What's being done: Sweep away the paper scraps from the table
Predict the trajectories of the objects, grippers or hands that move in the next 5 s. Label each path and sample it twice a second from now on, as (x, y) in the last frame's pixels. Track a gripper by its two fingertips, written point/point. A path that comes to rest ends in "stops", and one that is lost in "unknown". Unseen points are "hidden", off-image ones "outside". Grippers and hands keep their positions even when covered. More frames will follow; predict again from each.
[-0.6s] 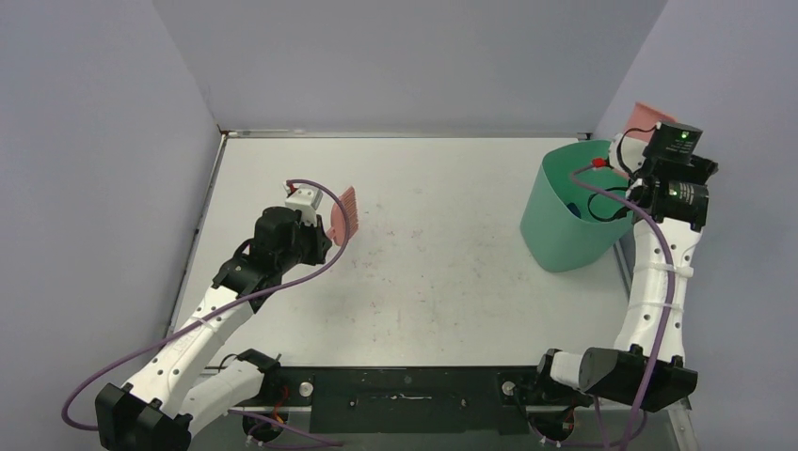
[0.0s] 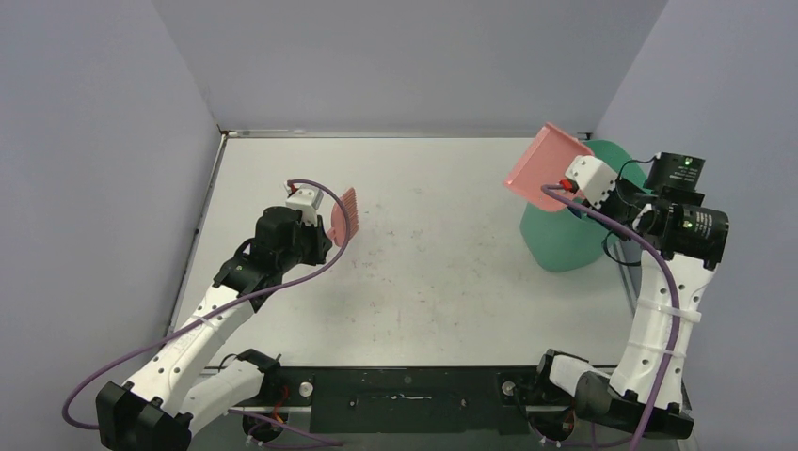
pink hand brush: (340, 219) (353, 241) (366, 262) (364, 286) (362, 295) stops
pink dustpan: (551, 168) (504, 238) (458, 307) (454, 313) stops
green plastic bin: (585, 204) (585, 204) (585, 204) (585, 204) (585, 204) (585, 204) (585, 204) (583, 205) (568, 203) (563, 192) (561, 193)
robot's left gripper: (327, 241)/(330, 241) (338, 244)/(341, 245) (349, 273)/(351, 273) (342, 304)/(348, 301) (320, 310)/(335, 302) (307, 270)/(324, 265) (320, 273)/(336, 272) (320, 265)/(335, 263) stops
robot's right gripper: (609, 216)/(617, 205) (511, 279)/(512, 269) (503, 325)/(504, 310) (500, 316)/(506, 285) (502, 231)/(523, 205) (579, 200)/(603, 182) (568, 197)/(586, 183) (556, 199)/(567, 191) (529, 202)/(532, 200) (534, 212)/(544, 203) (538, 201)/(553, 187)

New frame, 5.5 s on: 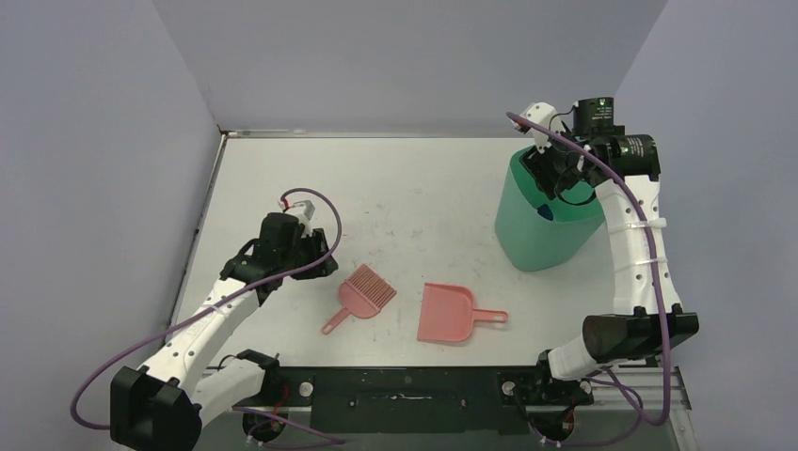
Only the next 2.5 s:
green plastic bin: (552, 206) (550, 206) (532, 205) (465, 200) stops
robot's left gripper: (321, 266)/(336, 264) (322, 267)/(337, 265) (323, 267)/(337, 266) (322, 267)/(336, 266) (319, 262)/(333, 260) (298, 235)/(335, 238)
robot's right gripper: (540, 186)/(557, 170) (521, 212)/(540, 192) (519, 215)/(521, 212) (473, 216)/(474, 210) (495, 206)/(514, 171) (539, 214)/(582, 210)

